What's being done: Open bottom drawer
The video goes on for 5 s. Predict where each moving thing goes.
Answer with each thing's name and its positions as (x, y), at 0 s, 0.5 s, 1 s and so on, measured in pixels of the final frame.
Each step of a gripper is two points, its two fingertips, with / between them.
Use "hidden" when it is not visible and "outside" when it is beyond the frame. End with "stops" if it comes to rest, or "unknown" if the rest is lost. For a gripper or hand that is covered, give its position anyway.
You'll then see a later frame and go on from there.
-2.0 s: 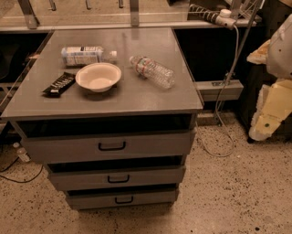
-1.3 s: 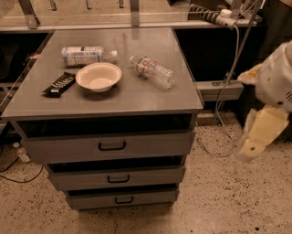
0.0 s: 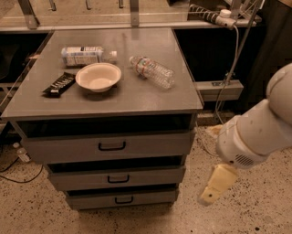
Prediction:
robot gripper with yellow fingers: (207, 130)/(203, 202) (181, 154)/(172, 216) (172, 161)/(162, 221) (164, 171)/(154, 226) (146, 191)/(136, 232) (135, 200)/(128, 232) (136, 203)/(128, 232) (129, 206)/(120, 232) (120, 207)/(111, 232) (117, 213)/(107, 232) (116, 214)/(105, 232)

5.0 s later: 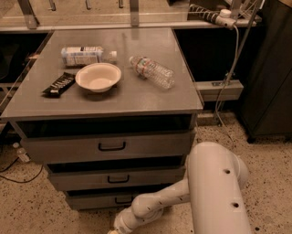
robot gripper with yellow fingers: (116, 214)/(105, 232) (119, 207)/(104, 232) (123, 202)/(105, 232) (126, 199)/(110, 232) (126, 200)/(111, 231) (125, 200)/(110, 231) (124, 200)/(109, 232) (124, 201)/(108, 232) (123, 202)/(107, 232) (123, 203)/(107, 232) (123, 205)/(108, 232)

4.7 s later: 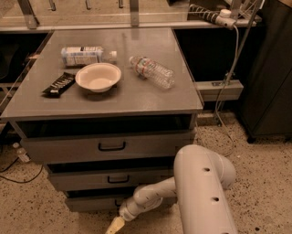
gray drawer with black handle: (121, 182) (121, 185) (121, 187) (121, 189) (121, 189) (121, 189) (121, 190) (121, 192) (122, 195) (122, 199) (122, 202)
robot gripper with yellow fingers: (123, 203)/(107, 232) (123, 205)/(108, 232) (123, 207)/(109, 232) (123, 209)/(110, 232) (123, 209)/(110, 232) (122, 209)/(109, 232) (123, 211)/(109, 232) (123, 213)/(110, 232) (123, 216)/(111, 232) (123, 222)/(112, 232) (123, 226)/(112, 232)

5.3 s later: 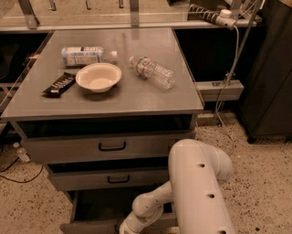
gray drawer with black handle: (122, 204) (122, 210) (122, 213) (123, 215) (123, 217) (123, 218) stops

